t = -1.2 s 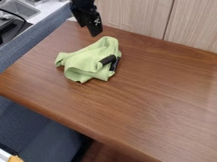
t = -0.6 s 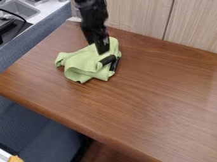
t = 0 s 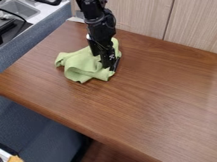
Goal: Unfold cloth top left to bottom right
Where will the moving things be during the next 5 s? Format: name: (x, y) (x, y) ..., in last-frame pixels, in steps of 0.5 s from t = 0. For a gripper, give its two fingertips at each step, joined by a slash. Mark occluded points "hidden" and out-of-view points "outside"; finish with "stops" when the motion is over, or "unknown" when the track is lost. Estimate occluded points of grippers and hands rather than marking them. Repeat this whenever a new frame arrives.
green cloth with black tape: (92, 61) (92, 61) (91, 61) (90, 60) (94, 60) (97, 67) (98, 82) (98, 90) (97, 91) stops
black robot gripper: (109, 66)/(97, 54) (104, 66)/(97, 60) (102, 65)/(99, 62) (102, 58)/(99, 56) (103, 55)/(100, 53) (102, 76)/(100, 74) (99, 111)/(96, 108) (95, 118)/(91, 113) (93, 106)/(87, 98) (91, 93)/(83, 83) (90, 86)/(81, 74)

